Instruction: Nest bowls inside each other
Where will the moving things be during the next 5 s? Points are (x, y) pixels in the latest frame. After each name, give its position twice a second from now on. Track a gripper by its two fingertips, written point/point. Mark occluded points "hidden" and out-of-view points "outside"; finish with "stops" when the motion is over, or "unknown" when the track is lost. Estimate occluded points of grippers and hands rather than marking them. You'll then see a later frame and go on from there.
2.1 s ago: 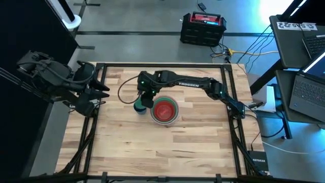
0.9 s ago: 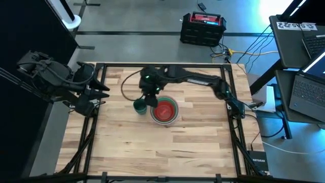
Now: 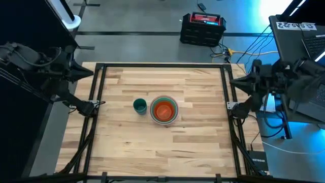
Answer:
robot's left gripper: (96, 74)/(96, 74) (105, 72)/(105, 72) (109, 75)/(109, 75) (111, 83)/(111, 83) (113, 88)/(113, 88) (116, 89)/(116, 89) (118, 91)/(118, 91) (123, 97)/(123, 97) (120, 103)/(120, 103) (121, 116)/(121, 116) (124, 112)/(124, 112)
robot's right gripper: (227, 83)/(227, 83) (216, 98)/(216, 98) (216, 92)/(216, 92) (223, 84)/(223, 84) (210, 95)/(210, 95) (208, 100)/(208, 100) (201, 101)/(201, 101) stops

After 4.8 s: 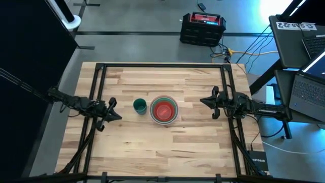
robot's left gripper: (121, 118)/(121, 118) (125, 103)/(125, 103) (126, 101)/(126, 101) (126, 105)/(126, 105) stops

